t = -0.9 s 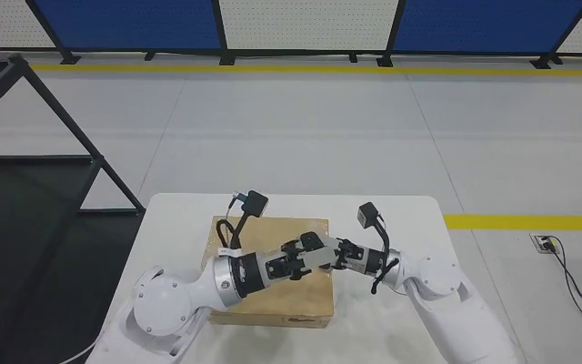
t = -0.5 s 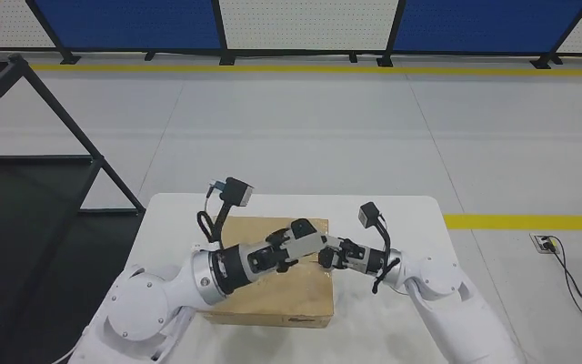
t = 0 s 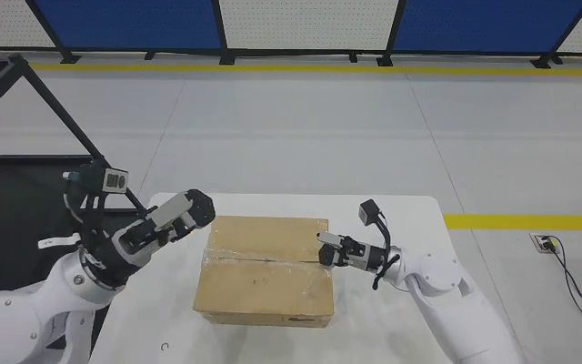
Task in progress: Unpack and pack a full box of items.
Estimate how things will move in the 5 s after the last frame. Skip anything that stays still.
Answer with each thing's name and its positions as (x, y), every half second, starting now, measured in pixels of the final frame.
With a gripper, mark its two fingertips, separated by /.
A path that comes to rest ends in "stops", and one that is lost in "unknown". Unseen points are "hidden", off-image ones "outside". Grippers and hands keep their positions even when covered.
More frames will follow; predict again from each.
robot's left gripper: (210, 200)/(186, 199) (141, 261)/(119, 250) (152, 271)/(135, 251) (189, 250)/(178, 222) (199, 248)/(192, 221) (215, 250)/(213, 221) (221, 252)/(220, 223) stops
robot's right gripper: (319, 235)/(322, 255) (315, 235)/(322, 253) (312, 239)/(321, 256) (312, 241)/(320, 258) (310, 241)/(319, 258) (310, 240)/(319, 257) (311, 238)/(320, 252) (319, 273)/(335, 257) (312, 311)/(334, 277) (294, 303)/(338, 273) (315, 278)/(317, 277)

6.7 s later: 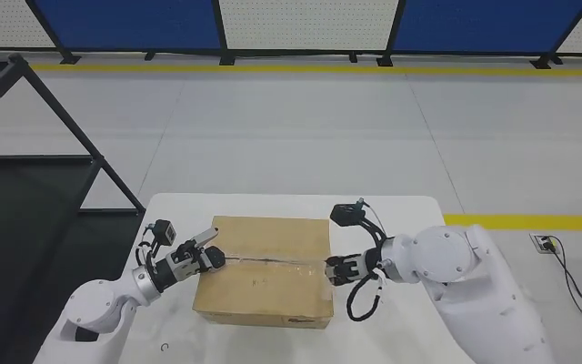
robot's right gripper: (326, 272)/(326, 272) (322, 266)/(341, 264) (323, 251)/(346, 244) (301, 317)/(332, 273) (292, 286)/(333, 249) (306, 289)/(348, 242) (313, 286)/(353, 241) (313, 272)/(357, 232) (319, 258)/(370, 227) (324, 251)/(377, 227) (320, 259)/(370, 233)

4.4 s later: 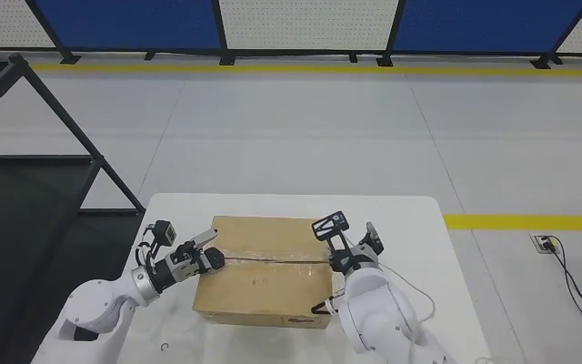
taped cardboard box: (266, 271) (266, 271) (266, 271) (266, 271) (266, 271) (266, 271) (266, 271) (266, 271) (266, 271) (266, 271) (281, 279)
robot's left gripper: (221, 257)/(214, 229) (221, 254)/(212, 227) (217, 248)/(208, 219) stops
robot's right gripper: (325, 250)/(378, 227) (319, 257)/(370, 231) (317, 260)/(367, 233) (286, 248)/(328, 220) (287, 244)/(287, 244) (255, 255)/(255, 255) (253, 253)/(253, 253) (255, 247)/(255, 247) (262, 252)/(263, 252) (288, 252)/(288, 252) (323, 249)/(324, 249)

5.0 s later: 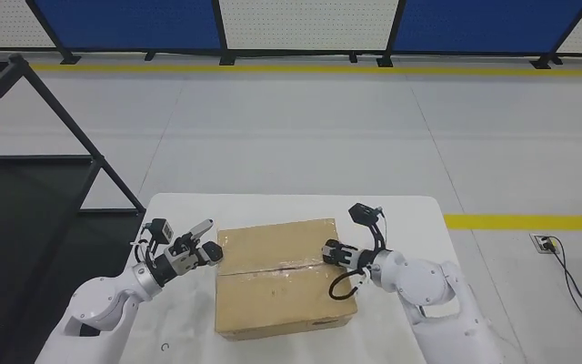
robot's left gripper: (219, 250)/(209, 220) (222, 250)/(213, 220) (222, 250)/(213, 220) (222, 250)/(213, 219) (220, 249)/(210, 219) (209, 245)/(194, 215) (198, 246)/(180, 217) (191, 248)/(171, 219) (192, 249)/(171, 220) (197, 247)/(178, 219) (197, 247)/(179, 218)
robot's right gripper: (323, 249)/(324, 249) (342, 243)/(343, 243) (348, 251)/(349, 251) (343, 251)/(343, 251) (331, 247)/(332, 247) (307, 256)/(307, 256) (286, 256)/(287, 256) (261, 261)/(261, 261) (267, 255)/(267, 255) (299, 250)/(300, 250) (342, 246)/(343, 246)

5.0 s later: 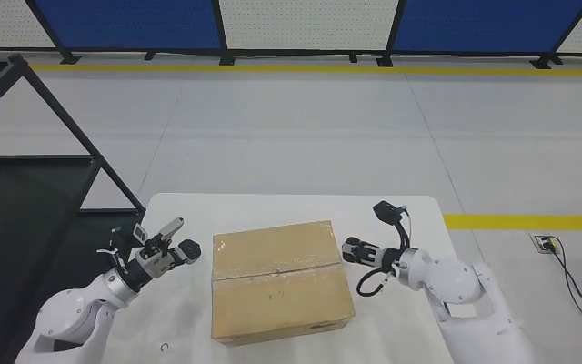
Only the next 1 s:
robot's left gripper: (197, 247)/(179, 218) (190, 242)/(169, 213) (184, 239)/(160, 210)
robot's right gripper: (342, 246)/(343, 246) (384, 237)/(384, 238) (389, 236)/(405, 245)

